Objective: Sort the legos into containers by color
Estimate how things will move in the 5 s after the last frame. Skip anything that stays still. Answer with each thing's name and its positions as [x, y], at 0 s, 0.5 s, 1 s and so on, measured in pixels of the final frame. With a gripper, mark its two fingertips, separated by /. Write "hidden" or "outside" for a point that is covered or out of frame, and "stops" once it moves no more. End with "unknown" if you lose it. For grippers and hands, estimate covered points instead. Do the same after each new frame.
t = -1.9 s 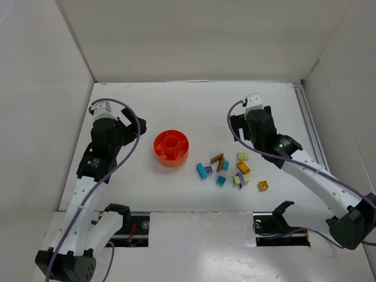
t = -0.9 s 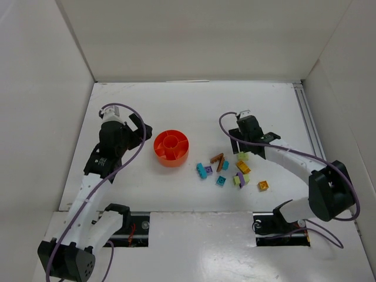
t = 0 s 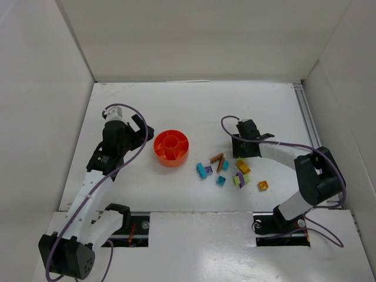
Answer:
light green lego brick: [243, 156] [241, 159] hidden hidden hidden hidden [182, 151] hidden [182, 151] stops
robot's left gripper: [135, 139]/[153, 129] [135, 139]/[153, 129] [136, 139]/[154, 130] [137, 139]/[154, 130] [137, 139]/[154, 130] [137, 139]/[154, 129] [143, 137]/[161, 130] [195, 155]/[214, 164] [224, 176]/[233, 193] [235, 175]/[240, 189] [237, 179]/[240, 187]
robot's right gripper: [235, 155]/[246, 154] [236, 155]/[246, 154] [200, 147]/[207, 139] [176, 150]/[181, 141] [174, 147]/[180, 138] [173, 155]/[181, 142] [188, 144]/[201, 131] [247, 155]/[266, 152] [259, 158]/[280, 158] [261, 156]/[283, 156] [263, 156]/[285, 156]

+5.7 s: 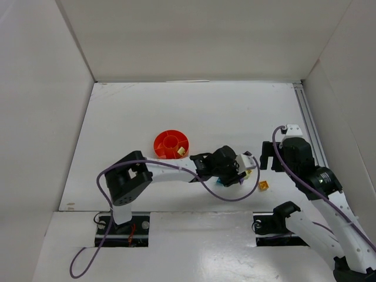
light green lego brick: [247, 175] hidden hidden hidden hidden hidden [232, 153] [232, 153] [235, 151] [242, 146] [247, 143]
long purple lego piece: [241, 177] [238, 171] [234, 165] [230, 161] [229, 160] [228, 159] [227, 159] [228, 159] [231, 156] [237, 150] [242, 148]
robot's left gripper: [236, 175]/[238, 181] [227, 166]/[230, 172] [223, 160]/[225, 167] [223, 159]/[226, 166] [224, 156]/[227, 163] [224, 156]/[227, 163] [223, 157]/[226, 164] [223, 156]/[226, 163] [220, 159]/[224, 165] [198, 146]/[203, 150] [181, 141]/[187, 141]
robot's right gripper: [261, 158]/[283, 157] [238, 162]/[255, 155] [228, 159]/[238, 151] [226, 158]/[233, 151] [227, 159]/[233, 153] [227, 159]/[231, 152] [229, 157]/[231, 152] [229, 157]/[231, 153] [233, 152]/[235, 149] [238, 147]/[241, 144] [244, 146]/[249, 143]

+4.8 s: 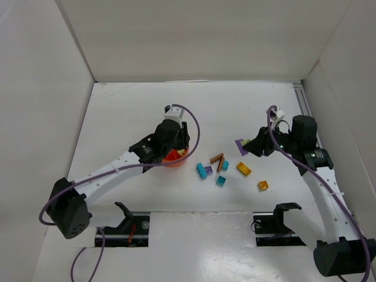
light green lego brick: [246, 143] [248, 144] [248, 144] [248, 144] [243, 148] [238, 155] [234, 160] [233, 161] [233, 162] [234, 161] [234, 158]
long purple lego piece: [241, 147] [243, 148] [243, 148] [243, 148] [238, 152] [232, 160] [228, 165] stops
robot's left gripper: [182, 137]/[188, 137] [180, 145]/[186, 145] [178, 150]/[184, 148] [175, 151]/[187, 147] [187, 146]/[206, 146] [221, 156]/[228, 177] [224, 158]/[227, 178] [227, 150]/[231, 172] [228, 153]/[230, 175] [228, 156]/[228, 172] [229, 159]/[228, 172]
robot's right gripper: [243, 146]/[247, 143] [244, 147]/[249, 144] [245, 147]/[249, 144] [245, 147]/[250, 144] [242, 149]/[246, 145] [236, 161]/[237, 154] [233, 165]/[233, 158] [231, 168]/[230, 161] [231, 168]/[230, 161] [232, 167]/[231, 160] [230, 165]/[230, 158]

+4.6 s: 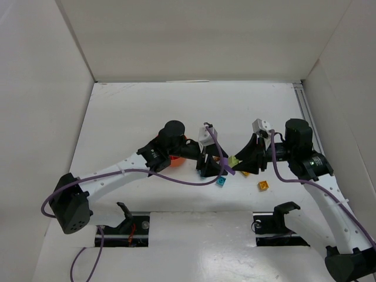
light green lego brick: [234, 161] [234, 157] [233, 153] [237, 142] [202, 146] hidden hidden hidden hidden hidden hidden
long purple lego piece: [227, 166] [225, 165] [223, 163] [206, 158] hidden hidden hidden hidden hidden hidden hidden
robot's left gripper: [229, 158]/[228, 172] [229, 160]/[228, 171] [229, 160]/[229, 166] [204, 155]/[207, 159] [145, 147]/[150, 144] [131, 152]/[135, 147] [131, 151]/[136, 147] [132, 151]/[137, 147] [133, 151]/[138, 146] [135, 150]/[141, 146] [137, 149]/[142, 145]
robot's right gripper: [232, 167]/[231, 159] [230, 165]/[229, 157] [230, 162]/[230, 155] [234, 147]/[237, 140] [201, 149]/[204, 142] [184, 145]/[188, 139] [182, 147]/[185, 141] [182, 148]/[186, 142] [182, 149]/[186, 142] [182, 148]/[186, 142] [180, 152]/[182, 145]

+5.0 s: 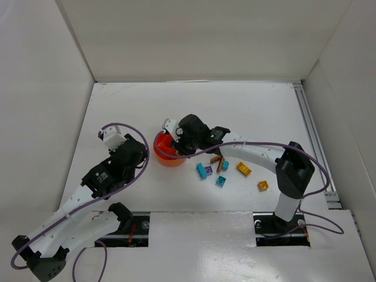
robot's left gripper: [137, 149]/[142, 145] [138, 148]/[143, 144] [139, 148]/[144, 144] [139, 148]/[145, 144] [140, 148]/[146, 144] [156, 147]/[162, 145] [161, 150]/[167, 149] [160, 151]/[166, 149] [155, 152]/[171, 149] [150, 145]/[171, 140] [150, 147]/[170, 142]
robot's right gripper: [180, 152]/[182, 145] [183, 150]/[186, 143] [183, 152]/[185, 145] [180, 153]/[182, 147] [180, 154]/[186, 140] [200, 140]/[210, 126] [217, 141]/[229, 128] [220, 141]/[232, 129] [222, 142]/[234, 130] [210, 171]/[217, 157] [212, 179]/[218, 167]

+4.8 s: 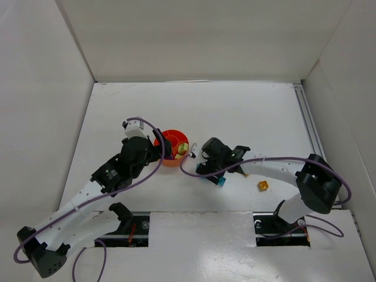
robot's left gripper: [150, 147]/[170, 142] [150, 147]/[170, 142] [149, 147]/[170, 142] [150, 148]/[171, 143] [144, 152]/[164, 144] [133, 157]/[151, 143] [129, 153]/[146, 139] [126, 154]/[144, 139] [125, 155]/[143, 140] [124, 155]/[142, 140] [121, 142]/[137, 126]
robot's right gripper: [210, 179]/[216, 165] [209, 178]/[215, 166] [206, 177]/[212, 166] [206, 176]/[211, 168] [204, 168]/[209, 159] [169, 158]/[170, 148] [162, 157]/[161, 147] [162, 155]/[160, 145] [162, 153]/[160, 143] [165, 157]/[163, 147] [169, 160]/[166, 150]

